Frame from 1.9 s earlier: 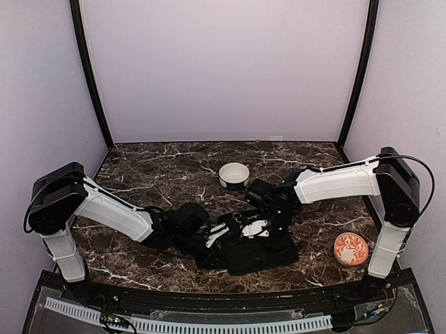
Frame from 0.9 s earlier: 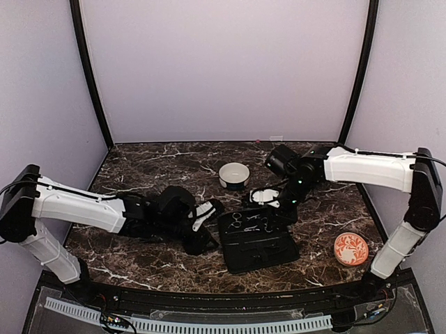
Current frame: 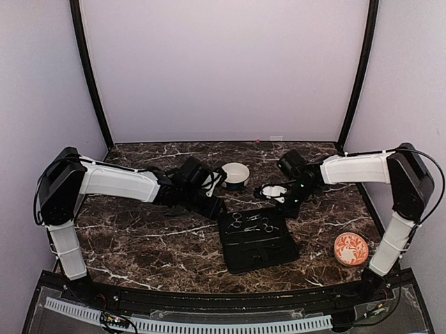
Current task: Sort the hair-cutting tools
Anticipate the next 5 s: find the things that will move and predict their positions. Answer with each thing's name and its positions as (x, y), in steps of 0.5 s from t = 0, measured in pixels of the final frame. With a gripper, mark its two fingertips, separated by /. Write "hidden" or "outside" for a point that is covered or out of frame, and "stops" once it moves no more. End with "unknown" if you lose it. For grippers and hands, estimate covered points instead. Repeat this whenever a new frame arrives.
black zippered scissor case: (257, 241) (257, 241) (258, 240) (258, 240) (258, 240) (257, 237) (256, 235) (256, 235) (255, 235) (251, 234) (247, 233)
robot's left gripper: (216, 208)/(226, 213) (215, 214)/(225, 218) (217, 214)/(227, 218) (218, 215)/(228, 219) (218, 215)/(228, 219) (215, 202)/(226, 208) (214, 201)/(225, 207) (224, 214)/(227, 217) (221, 209)/(222, 210) (219, 215)/(220, 217) (228, 238)/(232, 254)
robot's right gripper: (276, 216)/(277, 213) (270, 211)/(271, 207) (269, 211)/(271, 205) (269, 211)/(270, 207) (269, 211)/(270, 210) (269, 200)/(269, 199) (268, 199)/(268, 199) (268, 200)/(268, 199) (264, 189)/(266, 184) (278, 190)/(279, 186) (278, 193)/(280, 188)

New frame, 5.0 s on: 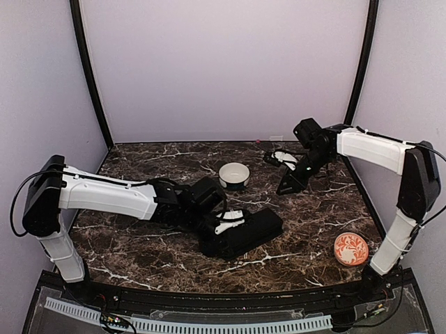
black zippered scissor case: (247, 233) (247, 233) (226, 253) (226, 253) (226, 253) (218, 246) stops
robot's left gripper: (227, 238)/(231, 254) (227, 232)/(231, 241) (222, 239)/(222, 240) (225, 244)/(230, 252) (231, 255)/(237, 268) (208, 242)/(212, 256) (203, 241)/(206, 256) (209, 248)/(209, 248) (209, 248)/(209, 248) (209, 248)/(209, 249) (209, 242)/(213, 249)
robot's right gripper: (278, 193)/(280, 188) (279, 218)/(281, 213) (263, 243)/(264, 238) (280, 204)/(284, 192) (277, 208)/(285, 193) (272, 222)/(275, 210) (263, 227)/(263, 220) (254, 228)/(254, 223) (251, 231)/(250, 227) (254, 231)/(254, 230) (259, 233)/(259, 233)

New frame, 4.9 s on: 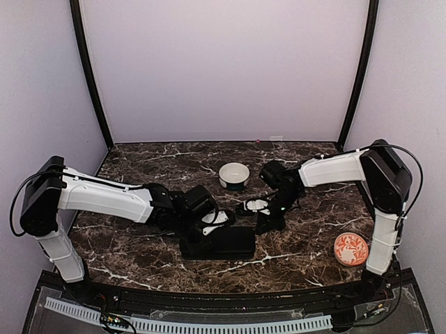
black zippered scissor case: (218, 243) (218, 243) (218, 243) (219, 244) (219, 244) (221, 240) (222, 235) (222, 231) stops
robot's left gripper: (210, 244)/(212, 249) (237, 233)/(241, 247) (243, 240)/(245, 255) (246, 240)/(247, 247) (245, 239)/(247, 247) (238, 237)/(242, 250) (218, 231)/(224, 245) (223, 221)/(230, 233) (229, 226)/(231, 230) (229, 228)/(231, 231) (217, 219)/(228, 234)
robot's right gripper: (259, 234)/(259, 233) (259, 231)/(259, 231) (259, 231)/(259, 230) (264, 234)/(264, 233) (265, 243)/(265, 243) (265, 244)/(265, 244) (262, 214)/(262, 214) (262, 216)/(262, 216) (263, 219)/(263, 219) (264, 229)/(264, 229) (263, 231)/(263, 231)

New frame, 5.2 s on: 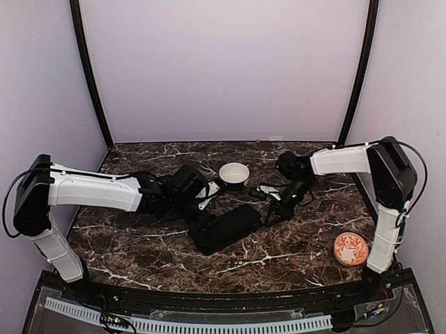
black zippered scissor case: (225, 229) (228, 222) (230, 224) (236, 231) (236, 231) (236, 231) (236, 230) (237, 227) (237, 226) (244, 221) (256, 212)
robot's left gripper: (201, 209)/(216, 224) (197, 220)/(213, 231) (208, 235)/(221, 244) (216, 247)/(226, 260) (236, 228)/(241, 249) (236, 241)/(238, 262) (243, 237)/(247, 255) (244, 235)/(249, 252) (243, 235)/(249, 251) (239, 231)/(247, 249) (235, 209)/(248, 227)
robot's right gripper: (266, 225)/(266, 225) (263, 207)/(263, 206) (260, 214)/(260, 214) (262, 220)/(262, 220) (262, 219)/(262, 218) (262, 218)/(262, 218) (266, 230)/(265, 230) (269, 244)/(269, 243) (269, 249)/(268, 249) (274, 244)/(273, 244) (296, 206)/(297, 205)

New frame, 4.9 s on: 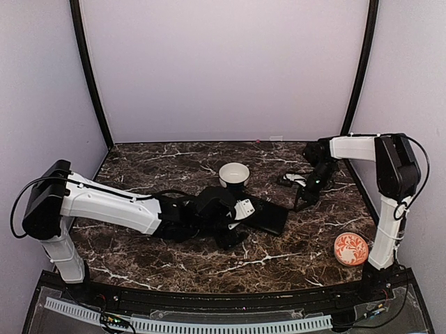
black zippered scissor case: (256, 212) (256, 210) (256, 209) (256, 209) (241, 217) (222, 231) (219, 237) stops
robot's left gripper: (235, 213)/(247, 234) (213, 193)/(228, 199) (218, 202)/(229, 204) (226, 204)/(230, 205) (213, 214)/(213, 214) (179, 242)/(186, 242) (208, 217)/(219, 226) (223, 220)/(230, 225) (224, 221)/(226, 223) (217, 225)/(224, 238) (231, 236)/(235, 254)
robot's right gripper: (295, 212)/(295, 211) (296, 210)/(296, 210) (295, 210)/(295, 210) (294, 210)/(294, 210) (285, 212)/(285, 211) (253, 223)/(254, 223) (253, 223)/(253, 223) (255, 224)/(255, 224) (265, 241)/(265, 241) stops

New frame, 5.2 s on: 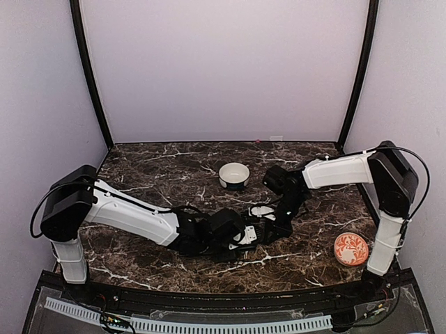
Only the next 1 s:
robot's left gripper: (232, 234)/(236, 250) (225, 227)/(232, 246) (186, 174)/(205, 192)
robot's right gripper: (267, 244)/(266, 244) (271, 230)/(271, 226) (287, 198)/(288, 194)

